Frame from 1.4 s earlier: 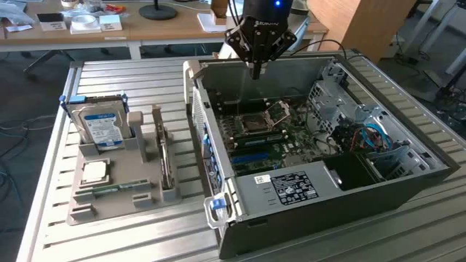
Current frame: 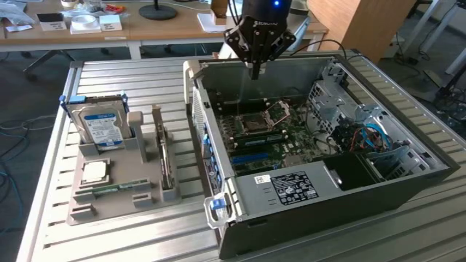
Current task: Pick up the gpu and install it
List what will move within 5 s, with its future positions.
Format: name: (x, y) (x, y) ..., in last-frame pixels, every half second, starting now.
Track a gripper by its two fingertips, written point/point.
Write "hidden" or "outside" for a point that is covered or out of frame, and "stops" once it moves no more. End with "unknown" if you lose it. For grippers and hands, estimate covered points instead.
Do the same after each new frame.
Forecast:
gripper: (253, 78)/(253, 78) (251, 78)/(250, 78) (248, 78)/(248, 78) (245, 78)/(245, 78) (243, 79)/(242, 79) (240, 79)/(240, 79) (238, 79)/(238, 79) (236, 79)/(236, 79) (235, 79)/(235, 79) stops

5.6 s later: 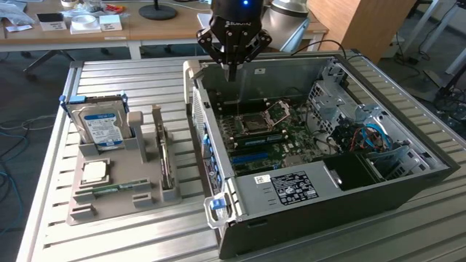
gripper: (231, 80)/(230, 80) (229, 80)/(229, 80) (228, 80)/(227, 80) (226, 80)/(226, 80) (225, 80)/(225, 80) (224, 81)/(223, 81) (222, 81)/(222, 81) stops

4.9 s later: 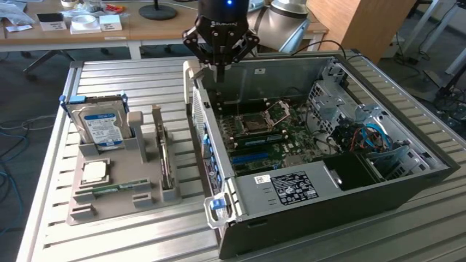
gripper: (219, 81)/(219, 81) (218, 81)/(218, 81) (217, 81)/(217, 81) (217, 81)/(216, 81) (216, 81)/(216, 81) (215, 81)/(215, 81) (215, 81)/(214, 81) (212, 82)/(212, 82) (209, 82)/(209, 82) (206, 82)/(206, 82) (203, 83)/(202, 83)

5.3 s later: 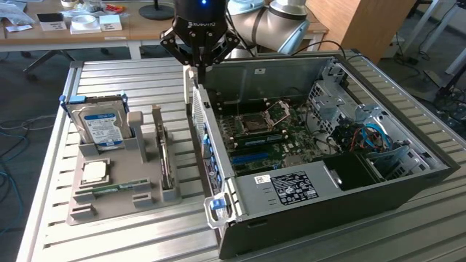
gripper: (201, 83)/(201, 83) (200, 83)/(199, 83) (199, 83)/(199, 83) (197, 83)/(197, 83) (195, 83)/(195, 83) (193, 84)/(193, 84) (191, 84)/(191, 84) stops

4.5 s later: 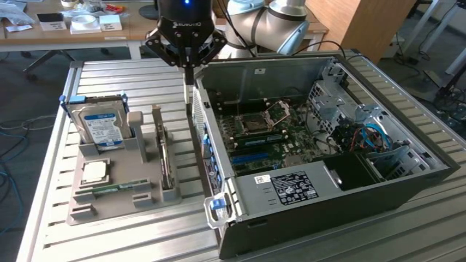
gripper: (189, 84)/(189, 84) (189, 84)/(189, 84) (188, 84)/(188, 84) (187, 84)/(187, 84) (185, 84)/(185, 84) (182, 85)/(182, 85) (180, 85)/(179, 85) (178, 85)/(178, 85) (177, 85)/(177, 85) stops

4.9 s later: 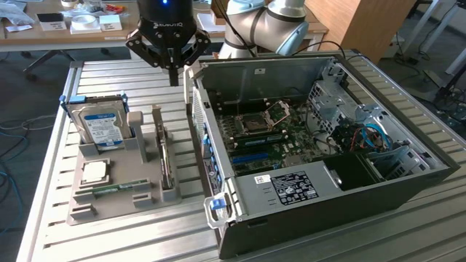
gripper: (175, 85)/(174, 85) (171, 86)/(170, 86) (165, 86)/(165, 86) (158, 87)/(158, 87) (153, 88)/(152, 88) (147, 88)/(147, 88) (143, 89)/(143, 89) (141, 89)/(141, 89) stops

